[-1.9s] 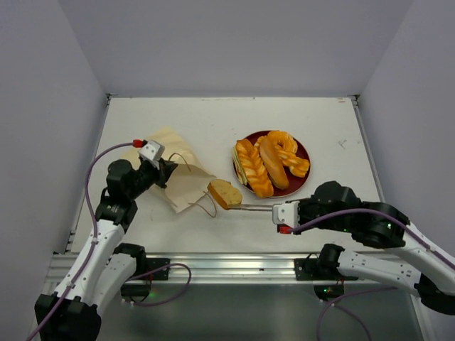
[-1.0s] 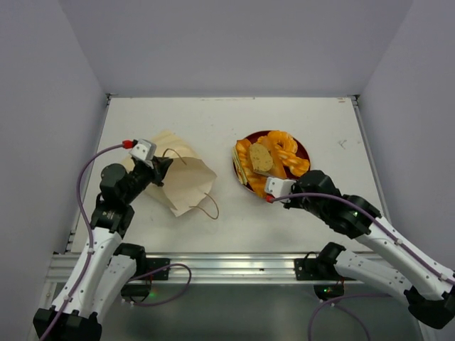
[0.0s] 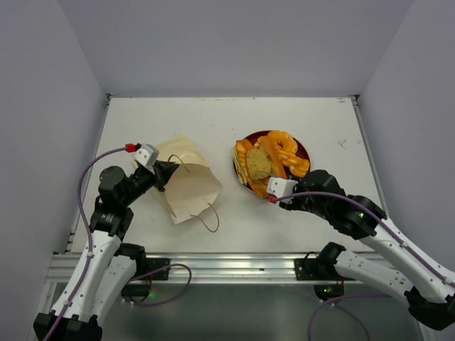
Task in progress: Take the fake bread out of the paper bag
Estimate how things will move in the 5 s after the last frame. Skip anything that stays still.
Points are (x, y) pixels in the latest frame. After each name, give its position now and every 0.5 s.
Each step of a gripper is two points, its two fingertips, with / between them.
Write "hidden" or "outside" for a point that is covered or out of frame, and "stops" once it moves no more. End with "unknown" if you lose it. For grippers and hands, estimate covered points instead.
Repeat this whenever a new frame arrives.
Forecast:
paper bag: (181, 180) (184, 181) (185, 181) (184, 182) (183, 183) (183, 183) (182, 183) (181, 185) stops
metal tongs: (281, 184) (271, 195) (236, 208) (211, 204) (202, 205) (198, 204) (196, 199) (192, 197) (189, 194) (188, 193) (194, 194)
robot's left gripper: (178, 163)/(178, 163) (182, 168)/(182, 168) (184, 169)/(184, 170) (182, 173)/(182, 174) (179, 176)/(179, 176) (179, 176)/(179, 177) stops
robot's right gripper: (292, 194)/(295, 183) (285, 202)/(286, 193) (249, 213)/(248, 206) (214, 201)/(213, 196) (204, 207)/(203, 202) (202, 207)/(200, 201) (199, 203)/(197, 195) (197, 201)/(195, 193) (195, 198)/(193, 190) stops

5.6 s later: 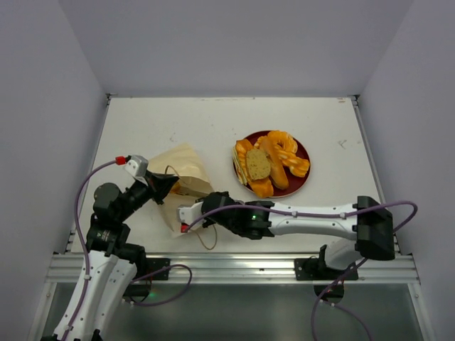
paper bag: (180, 187) (171, 181) (169, 175) (166, 178) (164, 183) (164, 185) (165, 185) (166, 186) (166, 186) (173, 189) (178, 192)
small round orange bun: (174, 187) (201, 202) (242, 168) (286, 145) (299, 161) (295, 178) stops
metal tongs: (201, 195) (235, 205) (278, 182) (307, 165) (316, 177) (311, 187) (310, 187) (312, 186) (319, 180) (337, 161) (345, 161)
robot's left gripper: (178, 175)/(178, 175) (173, 168)/(173, 168) (167, 159)/(167, 160) (163, 162)/(163, 162) (161, 168)/(162, 168) (162, 169)/(163, 170) (163, 170)/(164, 170) (163, 170)/(164, 170) (164, 170)/(164, 171) (164, 168)/(164, 169) (164, 167)/(165, 167)
robot's right gripper: (211, 199)/(211, 194) (253, 208)/(252, 202) (290, 190)/(292, 185) (316, 177)/(320, 173) (325, 192)/(328, 187) (322, 201)/(324, 196) (322, 202)/(326, 194) (321, 203)/(327, 192) (320, 189)/(326, 182) (339, 165)/(344, 163) (343, 165)/(347, 165)

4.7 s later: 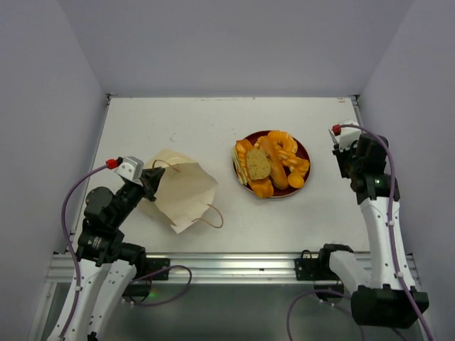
paper bag: (176, 190) (179, 192) (182, 192) (183, 188) (183, 179) (183, 152) (177, 138) (172, 134) stops
metal tongs: (343, 154) (343, 162) (334, 162) (331, 164) stops
robot's left gripper: (163, 167)/(164, 168) (165, 167)/(166, 167) (167, 162)/(168, 163) (168, 151)/(170, 152) (172, 123)/(174, 124) (164, 94)/(165, 94) (150, 86)/(156, 84) (136, 86)/(154, 78) (127, 99)/(147, 88) (126, 99)/(148, 94) (136, 146)/(159, 150)
robot's right gripper: (343, 162)/(348, 161) (338, 167)/(342, 167) (330, 167)/(335, 167) (324, 173)/(344, 171) (332, 157)/(357, 152) (317, 175)/(340, 164) (313, 183)/(335, 172) (313, 183)/(335, 173) (313, 183)/(335, 173) (316, 183)/(339, 174) (331, 174)/(360, 172)

